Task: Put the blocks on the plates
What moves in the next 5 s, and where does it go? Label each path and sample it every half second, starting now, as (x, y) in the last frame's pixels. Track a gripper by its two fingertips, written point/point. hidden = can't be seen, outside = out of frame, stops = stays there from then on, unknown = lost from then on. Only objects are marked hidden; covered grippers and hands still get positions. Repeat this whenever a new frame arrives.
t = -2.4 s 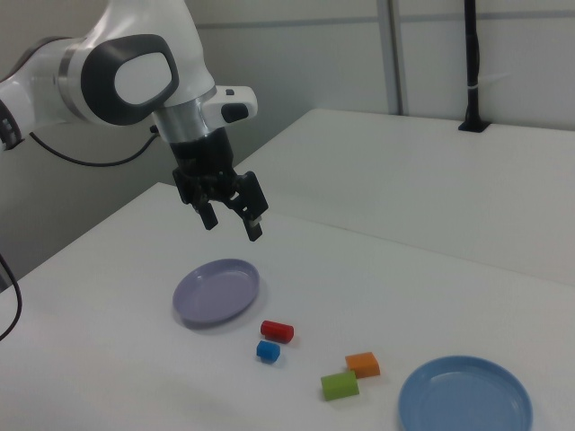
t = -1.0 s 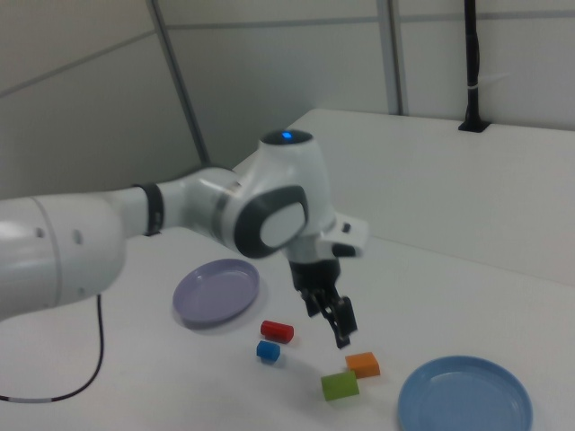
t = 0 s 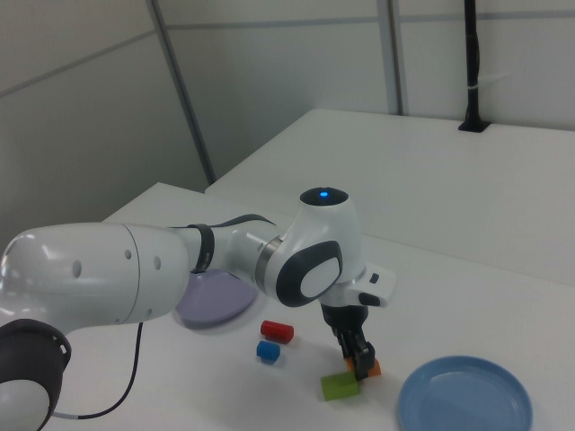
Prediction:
orange block: (363, 365) (389, 374) (415, 384) (433, 392) (440, 398) stops
green block: (340, 385) (339, 386) (339, 387) (339, 387) (339, 387) (339, 387) (346, 378) (357, 364) (373, 352) (448, 359) (464, 371)
gripper: (363, 378)/(351, 360) (373, 363)/(365, 351) (421, 372)/(412, 358) (431, 395)/(419, 376) (413, 403)/(399, 377) (365, 391)/(355, 367) (346, 391)/(336, 368) (345, 388)/(339, 376) (385, 353)/(377, 340) (466, 352)/(454, 339) (480, 378)/(461, 361)

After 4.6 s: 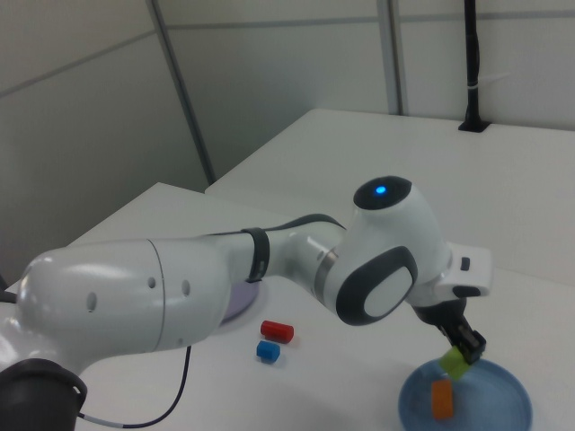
green block: (458, 360) (465, 373) (472, 385) stops
red cylinder block: (278, 331) (278, 331) (278, 331) (278, 331) (278, 331) (278, 331) (278, 331) (279, 322) (255, 306) (211, 286) (218, 295)
gripper: (472, 359)/(460, 347) (481, 381)/(460, 360) (448, 327)/(412, 302) (345, 273)/(313, 258) (303, 307)/(266, 302) (303, 322)/(262, 324) (295, 332)/(255, 334) (292, 335)/(263, 336) (266, 286)/(239, 285) (221, 293)/(197, 293) (227, 291)/(198, 290)

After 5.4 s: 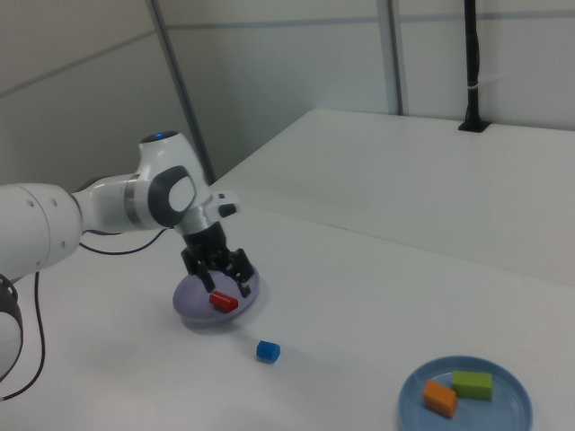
small blue block: (268, 351) (269, 343) (270, 335) (270, 327) (261, 313) (251, 299) (241, 285) stops
gripper: (247, 295)/(214, 291) (283, 343)/(248, 335) (281, 356)/(257, 351) (280, 332)/(265, 329) (249, 283)/(235, 279) (245, 285)/(232, 281) (250, 275)/(221, 267) (266, 275)/(237, 265) (273, 260)/(242, 246) (276, 257)/(239, 244) (275, 260)/(237, 247)

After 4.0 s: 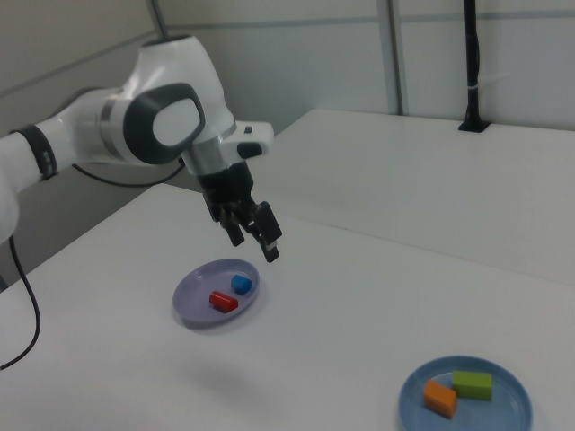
gripper: (273, 260)/(242, 246) (276, 257)/(239, 244) (275, 260)/(237, 247) (275, 257)/(235, 245) (265, 245)/(225, 230) (264, 247)/(223, 233) (263, 247)/(222, 233) (245, 240)/(203, 229) stops

